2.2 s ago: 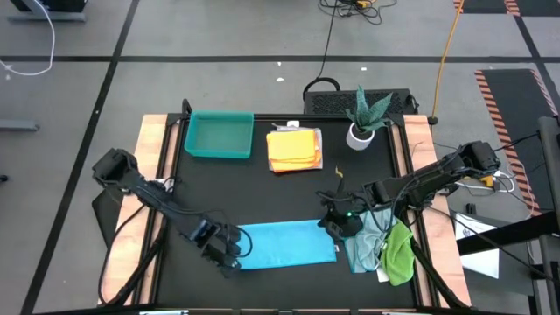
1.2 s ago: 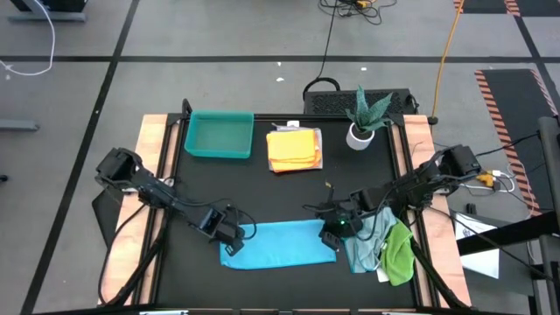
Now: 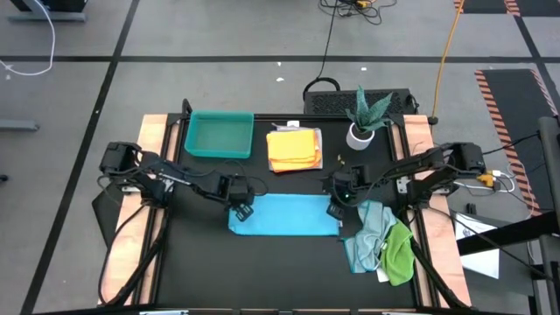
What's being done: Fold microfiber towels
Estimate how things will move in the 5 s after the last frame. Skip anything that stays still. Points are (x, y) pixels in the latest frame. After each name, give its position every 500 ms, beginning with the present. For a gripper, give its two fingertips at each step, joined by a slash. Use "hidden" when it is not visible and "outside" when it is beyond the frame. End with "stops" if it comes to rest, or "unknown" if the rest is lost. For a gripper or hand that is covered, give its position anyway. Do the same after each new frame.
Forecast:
robot's left gripper: (238, 202)/(238, 202) (248, 196)/(249, 196) (247, 191)/(249, 194) (238, 191)/(241, 194) (239, 191)/(241, 194) (239, 191)/(241, 194) (239, 193)/(241, 196) (238, 192)/(241, 195) (236, 202)/(238, 205) (239, 199)/(241, 202) (232, 189)/(234, 193)
robot's right gripper: (331, 203)/(331, 203) (328, 196)/(329, 196) (329, 199)/(332, 194) (333, 196)/(336, 190) (333, 199)/(336, 194) (327, 200)/(329, 195) (333, 199)/(333, 199) (333, 199)/(333, 199) (335, 199)/(335, 199) (335, 199)/(335, 199) (319, 198)/(319, 198)

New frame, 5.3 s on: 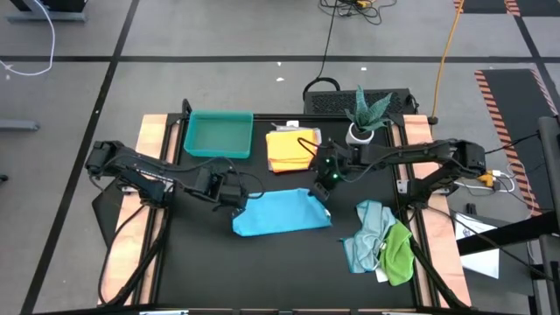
bright blue microfiber towel: (281, 213) (272, 213) (264, 214) stops
robot's left gripper: (230, 189)/(233, 193) (231, 189)/(233, 193) (228, 197)/(230, 201) (213, 196)/(215, 199) (215, 197)/(218, 200) (227, 205)/(231, 207) (236, 226)/(239, 227) stops
robot's right gripper: (309, 195)/(309, 195) (290, 195)/(290, 195) (252, 203)/(252, 203) (244, 208)/(244, 208) (240, 202)/(242, 198) (255, 194)/(255, 187) (282, 178)/(282, 169) (287, 181)/(288, 173) stops

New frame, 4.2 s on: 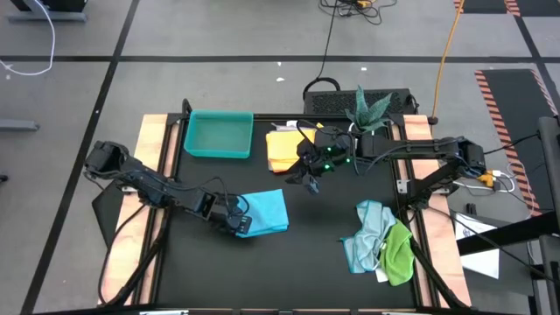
robot's left gripper: (237, 229)/(241, 229) (237, 225)/(241, 226) (244, 229)/(247, 230) (249, 228)/(249, 228) (237, 234)/(238, 234) (231, 230)/(235, 232) (220, 232)/(224, 234) (234, 201)/(238, 203) (237, 193)/(240, 195) (237, 191)/(241, 193) (238, 188)/(241, 190)
robot's right gripper: (286, 180)/(287, 173) (286, 181)/(287, 173) (286, 180)/(287, 173) (286, 180)/(287, 173) (286, 180)/(287, 172) (289, 184)/(290, 176) (284, 202)/(285, 195) (273, 214)/(273, 214) (285, 205)/(285, 204) (288, 198)/(289, 197) (289, 195)/(293, 188)

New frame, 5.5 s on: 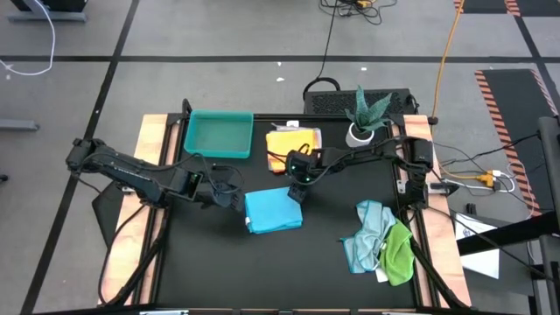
bright blue microfiber towel: (273, 210) (273, 210) (272, 209) (271, 207) (272, 185) (280, 166) (290, 149) (297, 148) stops
robot's left gripper: (238, 188)/(241, 190) (238, 188)/(241, 190) (238, 188)/(241, 190) (238, 188)/(241, 190) (238, 188)/(241, 190) (238, 187)/(241, 190) (238, 187)/(241, 190) (238, 187)/(241, 190) (238, 184)/(242, 187) (256, 171)/(259, 173) (272, 168)/(276, 170)
robot's right gripper: (292, 192)/(297, 183) (292, 198)/(297, 191) (291, 195)/(292, 194) (286, 188)/(286, 188) (282, 169)/(282, 169) (284, 136)/(284, 136) (305, 127)/(305, 127) (313, 131)/(314, 130) (305, 134)/(310, 129) (299, 164)/(301, 158) (297, 171)/(300, 165)

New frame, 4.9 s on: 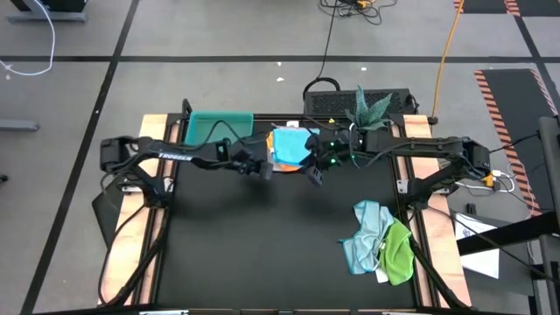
robot's left gripper: (268, 169)/(272, 170) (273, 169)/(276, 170) (276, 160)/(279, 160) (275, 165)/(278, 165) (268, 167)/(271, 168) (275, 159)/(278, 159) (278, 151)/(281, 151) (287, 157)/(289, 159) (249, 149)/(252, 151) (246, 150)/(249, 153) (243, 144)/(247, 147)
robot's right gripper: (297, 170)/(300, 164) (296, 170)/(299, 165) (294, 173)/(297, 167) (295, 181)/(298, 175) (301, 197)/(301, 197) (297, 195)/(297, 195) (297, 191)/(297, 191) (285, 181)/(285, 181) (288, 169)/(288, 169) (290, 164)/(290, 164) (283, 171)/(283, 171)

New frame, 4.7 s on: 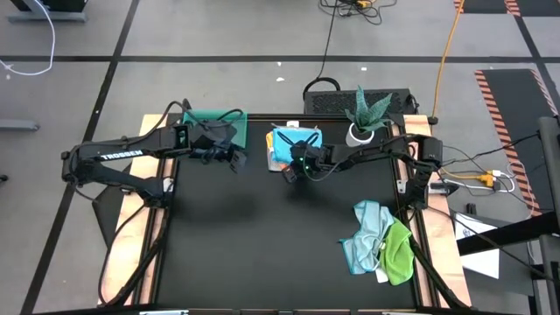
robot's left gripper: (246, 150)/(249, 153) (252, 158)/(256, 160) (273, 165)/(276, 167) (279, 162)/(283, 164) (276, 160)/(276, 167) (273, 159)/(271, 165) (279, 151)/(277, 157) (275, 157)/(274, 163) (277, 157)/(276, 163) (278, 152)/(276, 158) (281, 158)/(279, 164)
robot's right gripper: (289, 165)/(289, 165) (283, 169)/(283, 169) (307, 155)/(307, 155) (319, 159)/(319, 159) (320, 151)/(320, 151) (321, 147)/(321, 147) stops

